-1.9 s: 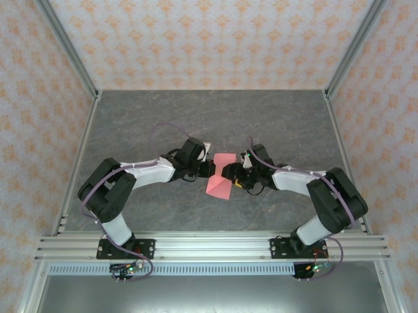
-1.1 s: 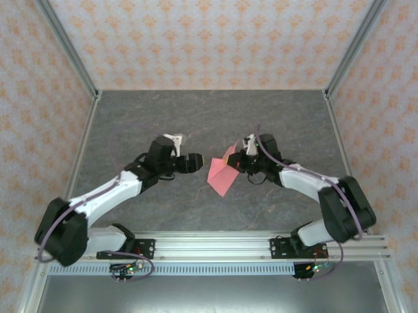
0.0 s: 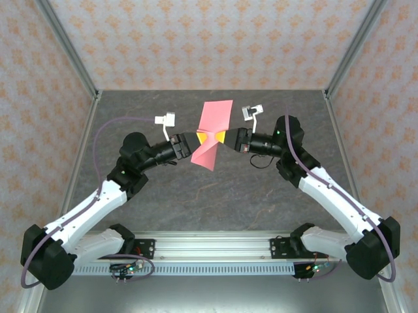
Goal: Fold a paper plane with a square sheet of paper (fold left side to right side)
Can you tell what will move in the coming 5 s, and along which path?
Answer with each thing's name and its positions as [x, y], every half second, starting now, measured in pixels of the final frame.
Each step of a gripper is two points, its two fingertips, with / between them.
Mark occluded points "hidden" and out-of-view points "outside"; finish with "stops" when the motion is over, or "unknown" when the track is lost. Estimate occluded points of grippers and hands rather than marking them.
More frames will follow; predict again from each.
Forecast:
pink paper sheet: [212, 134] [212, 135] [204, 157] [198, 162] [204, 170] [205, 176] stops
robot's left gripper: [203, 136]/[206, 135] [206, 140]/[206, 140] [201, 162]/[201, 162] [197, 168]/[197, 168] [209, 178]/[209, 178] [209, 179]/[212, 180] [224, 173]/[237, 176] [188, 171]/[204, 169] [183, 175]/[197, 171] [187, 179]/[200, 175] [194, 179]/[205, 175]
robot's right gripper: [217, 137]/[217, 137] [217, 139]/[218, 139] [256, 144]/[274, 146] [290, 148]/[316, 156] [292, 152]/[318, 160] [291, 157]/[317, 163] [286, 157]/[313, 164] [242, 163]/[260, 167] [208, 160]/[220, 163] stops

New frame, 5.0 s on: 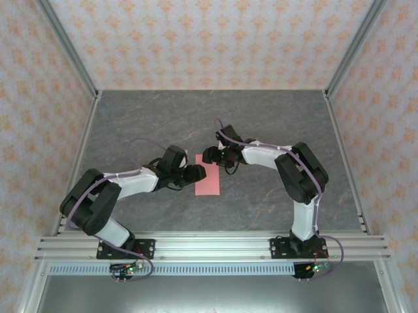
robot's left gripper: [194, 179]/[205, 175] [195, 180]/[205, 177] [198, 179]/[202, 178] [200, 177]/[201, 177] [202, 177]/[202, 177] [202, 178]/[202, 178] [201, 179]/[202, 178] [188, 182]/[197, 178] [192, 165]/[199, 163] [209, 162]/[212, 160] [210, 163]/[212, 162]
robot's right gripper: [205, 160]/[217, 162] [205, 160]/[217, 162] [205, 160]/[217, 162] [215, 159]/[231, 159] [210, 203]/[225, 190] [202, 200]/[211, 187] [205, 191]/[205, 191] [202, 190]/[202, 190] [205, 191]/[205, 191] [205, 193]/[205, 193] [208, 187]/[208, 187]

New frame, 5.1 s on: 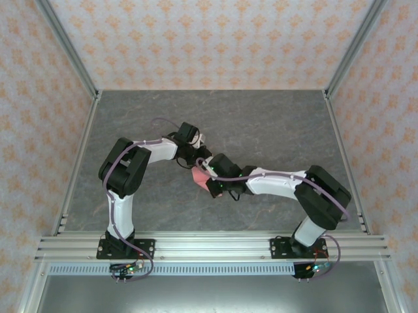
robot's right gripper: [210, 185]/[210, 185] [214, 183]/[214, 183] [216, 182]/[216, 182] stops

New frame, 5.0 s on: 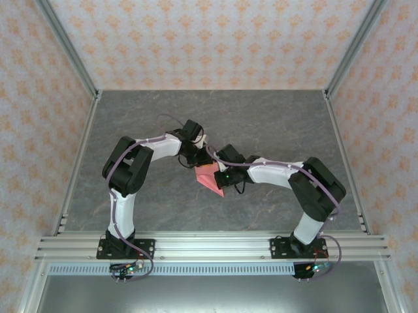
robot's left gripper: [210, 165]/[212, 164] [210, 165]/[212, 164] [210, 165]/[212, 164] [210, 165]/[213, 164] [207, 153]/[213, 151] [200, 171]/[201, 171] [210, 179]/[211, 179] [208, 181]/[209, 181] stops
robot's right gripper: [219, 181]/[219, 181] [219, 181]/[219, 181] [219, 181]/[219, 181] [219, 182]/[219, 182] [219, 182]/[219, 182] [219, 182]/[219, 182] [219, 182]/[219, 182] [219, 182]/[219, 182] [217, 179]/[221, 178] [215, 190]/[219, 190] [214, 194]/[218, 194]

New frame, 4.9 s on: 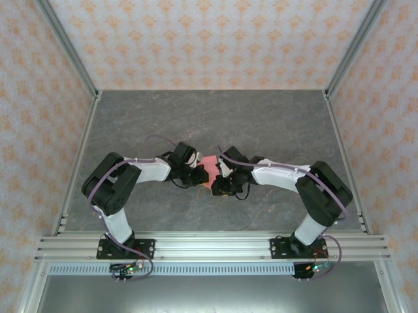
robot's left gripper: [208, 182]/[209, 181] [207, 182]/[208, 181] [207, 182]/[208, 181] [207, 182]/[208, 181] [206, 180]/[207, 179] [215, 184]/[216, 184] [216, 186]/[217, 185] [213, 183]/[214, 183] [215, 184]/[216, 184] [215, 185]/[216, 184] [213, 187]/[214, 187]

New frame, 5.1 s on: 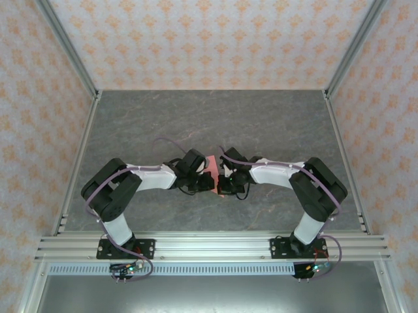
robot's left gripper: [212, 187]/[213, 187] [201, 181]/[201, 181] [189, 177]/[190, 177] [208, 178]/[209, 177] [207, 182]/[208, 182] stops
robot's right gripper: [221, 194]/[221, 194] [221, 194]/[221, 194] [221, 194]/[221, 194] [221, 194]/[221, 194] [221, 194]/[221, 194] [224, 196]/[224, 196] [231, 203]/[231, 203] [219, 192]/[219, 192] [214, 190]/[214, 190] [221, 195]/[221, 196] [236, 202]/[236, 202]

